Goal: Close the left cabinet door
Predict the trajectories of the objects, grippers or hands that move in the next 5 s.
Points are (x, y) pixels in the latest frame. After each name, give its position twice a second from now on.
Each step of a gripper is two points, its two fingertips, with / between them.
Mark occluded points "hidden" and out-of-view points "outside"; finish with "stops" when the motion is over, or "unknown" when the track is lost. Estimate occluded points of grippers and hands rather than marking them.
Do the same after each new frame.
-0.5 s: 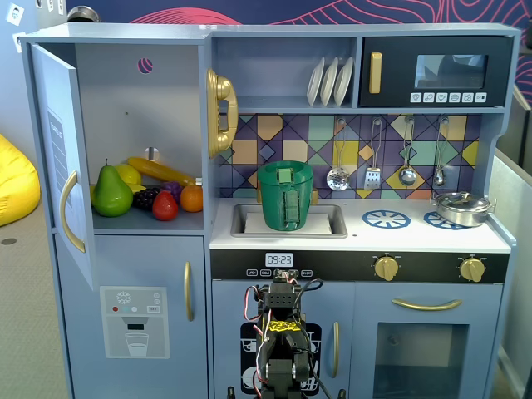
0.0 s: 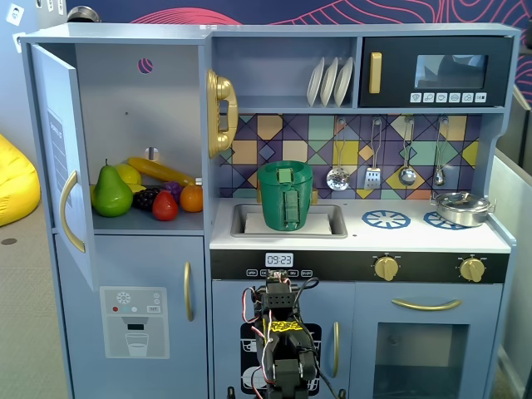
blue cabinet door with shopping list: (64, 156) (64, 156) (64, 156) (64, 156) (64, 156) (64, 156) (73, 155) (109, 145) (121, 139) stops
gripper: (286, 368)/(285, 368) (256, 360)/(256, 360) (190, 319)/(190, 319) (111, 272)/(111, 272) (51, 257)/(51, 257) (24, 253)/(24, 253) (37, 236)/(37, 236) (97, 212)/(97, 212) (145, 183)/(145, 183) (155, 181)/(155, 181) (145, 225)/(145, 225)

